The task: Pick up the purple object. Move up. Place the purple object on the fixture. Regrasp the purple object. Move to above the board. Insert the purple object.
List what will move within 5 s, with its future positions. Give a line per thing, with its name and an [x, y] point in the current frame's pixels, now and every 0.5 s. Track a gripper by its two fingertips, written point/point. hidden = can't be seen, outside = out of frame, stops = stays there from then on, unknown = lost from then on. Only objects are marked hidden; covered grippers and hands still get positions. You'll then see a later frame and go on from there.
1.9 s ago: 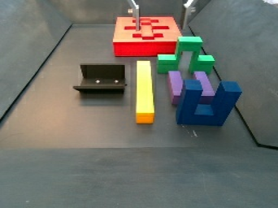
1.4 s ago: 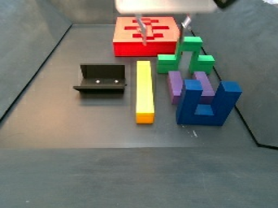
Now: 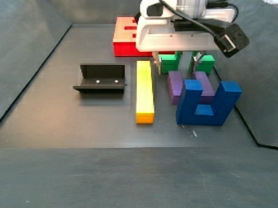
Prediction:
purple U-shaped block: [192, 88] [192, 88] [192, 88] [192, 88] [192, 88] [191, 88] [191, 88] [191, 87] [190, 87] [191, 77] [184, 63]
gripper: [159, 72]/[190, 72] [159, 76]/[189, 75] [158, 78]/[187, 77] [158, 77]/[187, 76] [158, 78]/[187, 77] [158, 78]/[188, 77] [164, 78]/[178, 78] [165, 78]/[178, 78] [163, 76]/[177, 76] [165, 63]/[179, 63] [158, 55]/[173, 55]

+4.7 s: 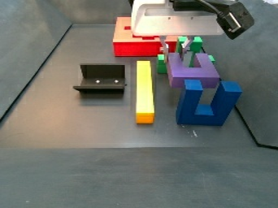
purple U-shaped block: [192, 71] [179, 58] [160, 52] [145, 52] [131, 53] [121, 52] [115, 59] [112, 59] [104, 61] [101, 64] [102, 67]
gripper: [164, 60]/[179, 60] [150, 46]/[165, 46] [135, 38]/[150, 39] [120, 39]/[135, 41] [108, 39]/[123, 41] [101, 36]/[116, 37] [93, 45]/[107, 46] [90, 45]/[104, 45] [81, 44]/[95, 46] [80, 50]/[94, 51] [72, 52]/[104, 54]

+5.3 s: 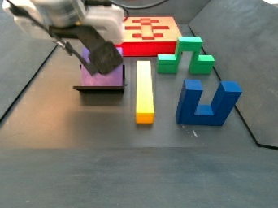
gripper: [70, 52]/[101, 54] [68, 53]/[99, 55] [65, 52]/[97, 53] [65, 51]/[97, 52] [69, 54]/[100, 54] [71, 54]/[102, 54] [73, 56]/[105, 56] [74, 56]/[105, 56] [83, 56]/[97, 56] [83, 53]/[97, 53] [80, 53]/[95, 54]

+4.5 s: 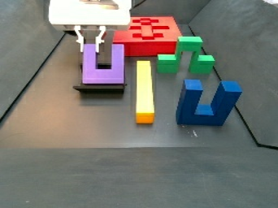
purple U-shaped block: [103, 65] [102, 65] [101, 64] hidden hidden hidden hidden hidden hidden [146, 0] [146, 2]
gripper: [83, 53]/[97, 53] [80, 53]/[95, 54] [77, 45]/[92, 45] outside outside outside outside outside outside outside outside

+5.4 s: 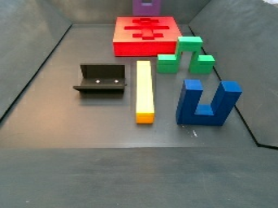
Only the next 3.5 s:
purple U-shaped block: [146, 3] [147, 7] [146, 9] [145, 9] [146, 10] [146, 10] [147, 11] [146, 17]
gripper: outside outside outside outside outside outside outside [131, 8]/[141, 8]

